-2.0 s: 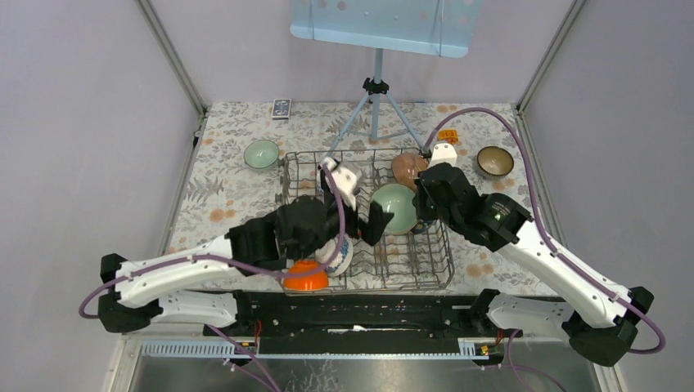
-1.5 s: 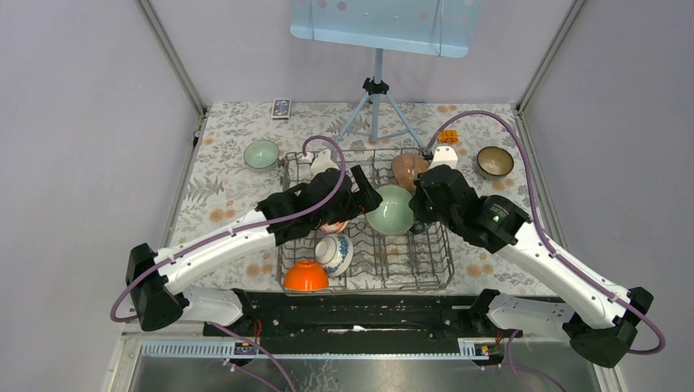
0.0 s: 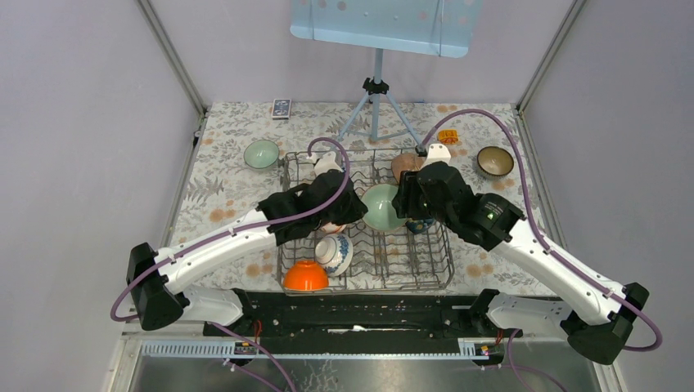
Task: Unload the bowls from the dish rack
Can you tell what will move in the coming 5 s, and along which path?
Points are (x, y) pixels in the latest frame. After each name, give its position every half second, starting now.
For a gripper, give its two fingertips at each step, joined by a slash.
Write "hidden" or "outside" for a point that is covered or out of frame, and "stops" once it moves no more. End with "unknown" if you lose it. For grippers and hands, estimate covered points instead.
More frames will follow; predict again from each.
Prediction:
pale green bowl: (384, 208) (338, 169) (256, 138) (216, 143) (217, 154) (221, 158) stops
robot's left gripper: (364, 209)/(366, 208) (335, 183)/(337, 182) (228, 144)/(229, 142) (209, 162)/(209, 160) (209, 170)/(210, 168) (212, 172)/(213, 170) (214, 175)/(216, 167) (207, 177)/(215, 150) (275, 143)/(301, 127) (334, 187)/(368, 191) (370, 197)/(398, 201)
robot's right gripper: (393, 202)/(410, 200) (392, 189)/(424, 185) (401, 212)/(431, 205) (404, 220)/(433, 212) (407, 217)/(436, 210) (405, 218)/(435, 211) (405, 218)/(435, 211) (405, 218)/(435, 211) (404, 210)/(436, 205) (413, 193)/(447, 193) (422, 190)/(453, 195)

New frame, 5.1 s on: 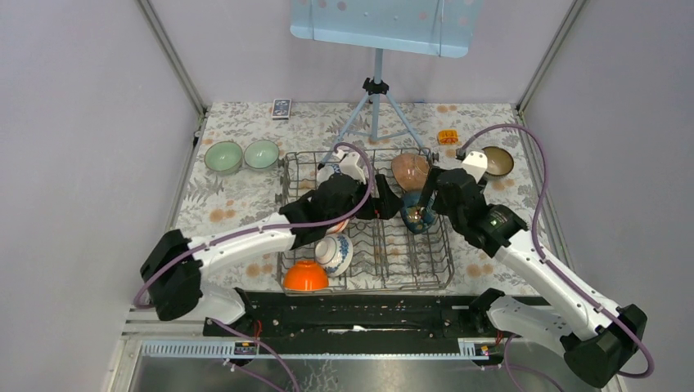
robot's left gripper: (377, 200)/(402, 201) (389, 216)/(408, 209) (394, 219)/(410, 213) (397, 219)/(411, 214) (405, 215)/(414, 212) (408, 215)/(415, 212) (410, 213)/(416, 211) (412, 213)/(417, 211) (414, 214)/(417, 213) (415, 215)/(418, 213) (414, 214)/(423, 211)
robot's right gripper: (425, 190)/(456, 197) (435, 206)/(452, 213) (426, 200)/(439, 206) (425, 197)/(435, 203) (424, 198)/(433, 204) (424, 199)/(433, 205) stops

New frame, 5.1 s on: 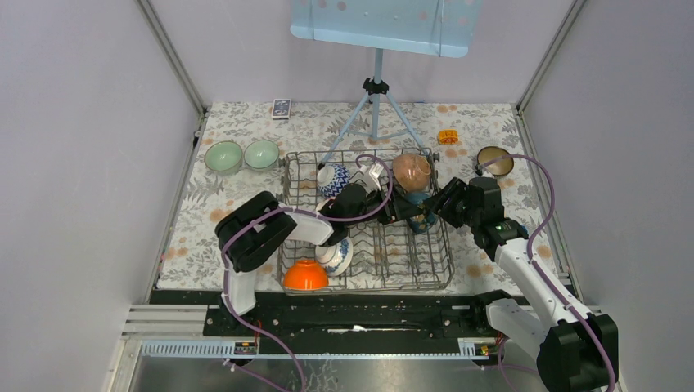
dark blue bowl with tan interior: (422, 212) (422, 212) (423, 212) (423, 212) (424, 211) (421, 202) (406, 195) (377, 203) (362, 215) (362, 244) (364, 256)
robot's left gripper: (413, 213)/(423, 210) (412, 212)/(417, 210) (416, 209)/(419, 208) (421, 210)/(421, 210) (424, 210)/(424, 210) (424, 200)/(424, 200) (412, 183)/(412, 183) (381, 211)/(381, 211) (366, 247)/(366, 248) (351, 268)/(351, 269) (351, 279)/(351, 279)
robot's right gripper: (424, 202)/(435, 209) (425, 202)/(436, 209) (426, 204)/(436, 211) (427, 204)/(439, 212) (427, 194)/(448, 208) (439, 180)/(462, 195) (434, 166)/(460, 173) (406, 161)/(432, 160) (393, 189)/(420, 179) (385, 216)/(406, 201) (371, 233)/(386, 218)

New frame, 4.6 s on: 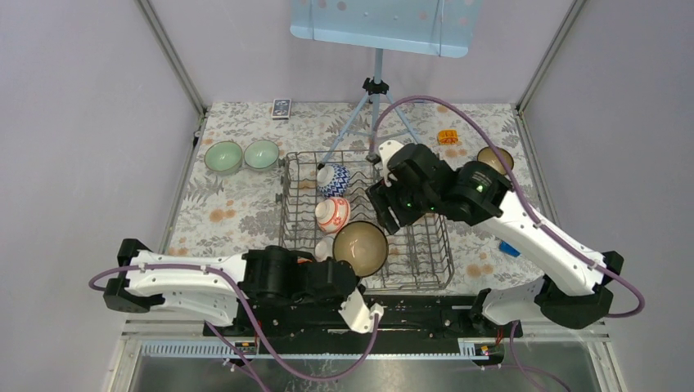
dark blue bowl with tan interior: (360, 248) (365, 258) (368, 264) (367, 264) (368, 260) (388, 222) (438, 178) (476, 198) (486, 199) stops
robot's left gripper: (348, 272)/(348, 272) (352, 282)/(352, 282) (353, 285)/(353, 286) (353, 285)/(353, 285) (358, 276)/(351, 289) (362, 231)/(368, 271) (344, 186)/(379, 198) (327, 199)/(359, 195) (320, 214)/(352, 210) (318, 223)/(349, 218) (323, 227)/(353, 222)
robot's right gripper: (380, 222)/(401, 205) (372, 236)/(386, 221) (379, 244)/(388, 234) (382, 245)/(386, 240) (386, 242)/(386, 242) (405, 203)/(405, 203) (467, 177)/(467, 177) (501, 217)/(501, 217) stops

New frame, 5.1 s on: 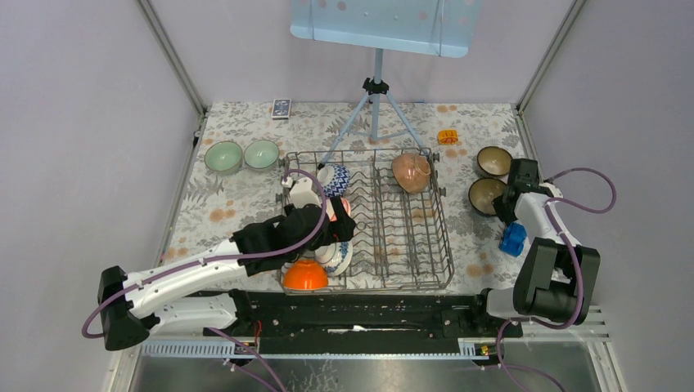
robot's left gripper: (323, 227)/(353, 222) (322, 227)/(353, 222) (321, 226)/(352, 222) (315, 218)/(348, 216) (306, 206)/(340, 205) (321, 203)/(350, 198) (346, 200)/(373, 195) (382, 184)/(399, 171) (386, 177)/(397, 165) (389, 173)/(404, 159) (393, 175)/(405, 163)
robot's right gripper: (501, 215)/(501, 215) (500, 217)/(500, 218) (495, 204)/(507, 227) (497, 163)/(517, 188) (402, 169)/(430, 171) (391, 211)/(419, 208) (402, 198)/(431, 198) (417, 164)/(434, 173) (412, 153)/(428, 163) (411, 157)/(428, 167) (415, 160)/(430, 170)

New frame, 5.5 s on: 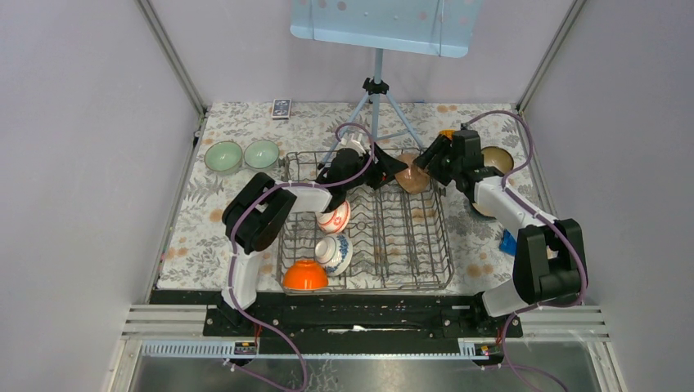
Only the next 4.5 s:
robot's left gripper: (397, 175)/(407, 165) (403, 174)/(412, 166) (407, 174)/(412, 170) (409, 174)/(414, 170) (412, 174)/(415, 171) (412, 174)/(419, 167) (407, 175)/(414, 167) (409, 176)/(412, 172) (413, 175)/(415, 172) (417, 170)/(418, 168)

